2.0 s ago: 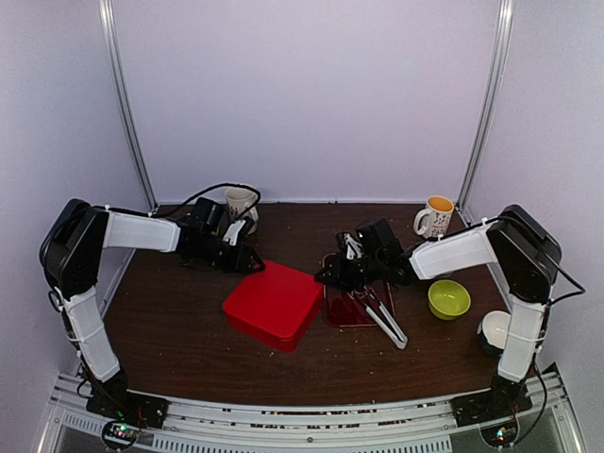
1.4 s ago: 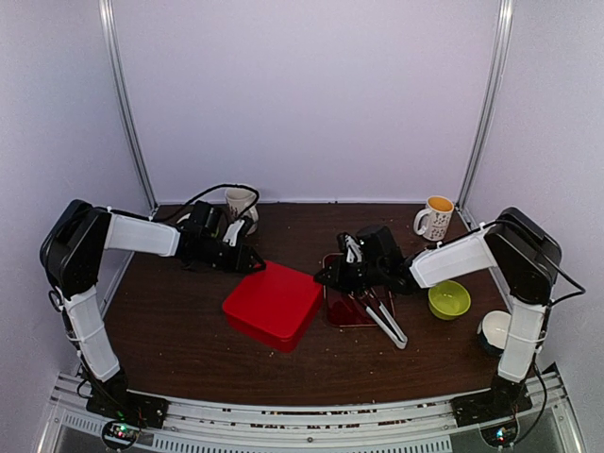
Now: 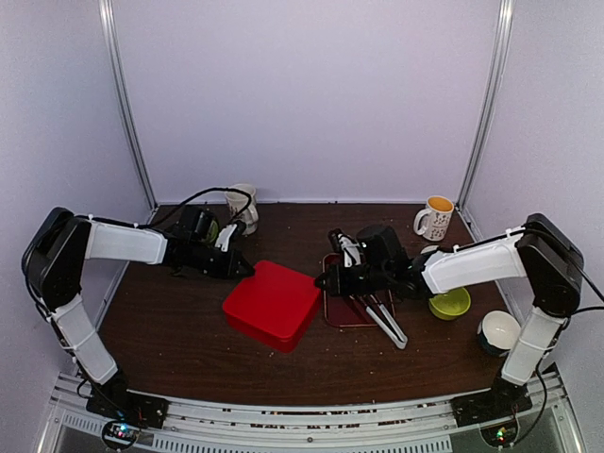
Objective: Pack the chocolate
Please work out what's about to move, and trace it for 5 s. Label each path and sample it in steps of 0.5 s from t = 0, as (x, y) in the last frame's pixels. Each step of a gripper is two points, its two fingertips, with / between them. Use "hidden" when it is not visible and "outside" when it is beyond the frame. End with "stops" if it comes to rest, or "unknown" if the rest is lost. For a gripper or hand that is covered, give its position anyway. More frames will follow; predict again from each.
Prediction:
left gripper: (254, 274)/(255, 271) (249, 282)/(250, 279) (244, 290)/(245, 287) (236, 301)/(237, 298) (230, 307)/(230, 305) (227, 313)/(227, 310) (234, 311)/(235, 308) (241, 309)/(242, 306) (248, 313)/(249, 310) (255, 317)/(255, 314) (261, 317)/(262, 315)
right gripper: (315, 284)/(315, 280) (309, 292)/(308, 288) (302, 299)/(302, 296) (301, 322)/(300, 320) (288, 325)/(287, 322) (286, 325)/(285, 322) (285, 329)/(284, 326) (285, 330)/(284, 327) (287, 303)/(287, 300) (289, 275)/(290, 273) (281, 265)/(281, 261)

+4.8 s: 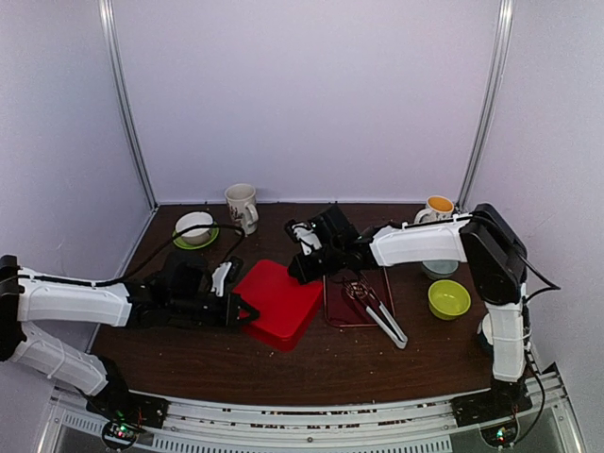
left gripper: (259, 316)/(260, 313) (264, 319)/(264, 316) (267, 323)/(267, 320) (226, 273)/(225, 270) (194, 245)/(192, 237) (169, 253)/(168, 241) (160, 258)/(159, 247) (160, 256)/(159, 244) (160, 256)/(159, 244) stops
right gripper: (288, 274)/(288, 270) (274, 254)/(274, 251) (272, 261)/(272, 258) (319, 228)/(319, 224) (371, 218)/(380, 216) (423, 237)/(431, 229) (446, 257)/(451, 246) stops

